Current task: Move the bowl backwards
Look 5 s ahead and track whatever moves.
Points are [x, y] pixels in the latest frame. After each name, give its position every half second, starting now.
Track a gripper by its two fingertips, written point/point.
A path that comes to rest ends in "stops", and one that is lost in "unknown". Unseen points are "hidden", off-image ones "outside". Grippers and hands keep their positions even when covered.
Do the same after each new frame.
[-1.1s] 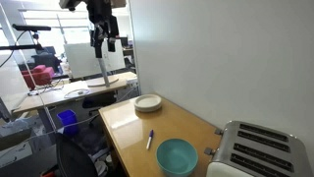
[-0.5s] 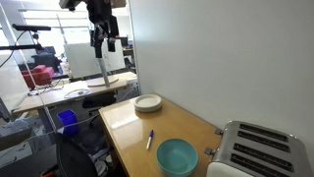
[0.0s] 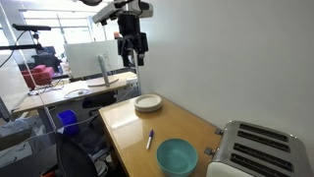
teal bowl: [177, 158] [177, 158] [177, 158] [177, 158] [177, 158] [177, 158] [177, 158] [180, 150] [182, 143] [176, 122] [175, 127]
gripper: [141, 66]/[127, 66] [177, 108]/[161, 103] [177, 103]/[162, 98] [176, 109]/[162, 104] [163, 133]/[153, 124] [166, 150]/[156, 138] [172, 151]/[165, 144] [170, 144]/[169, 143] [171, 133]/[170, 132] [165, 115]/[164, 114] [164, 121]/[163, 121]

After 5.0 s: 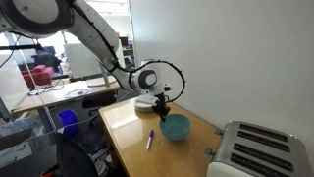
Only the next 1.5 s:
gripper: [164, 121]/[163, 121] [166, 120]/[162, 119] [164, 108]/[153, 106] [158, 104]/[146, 101]

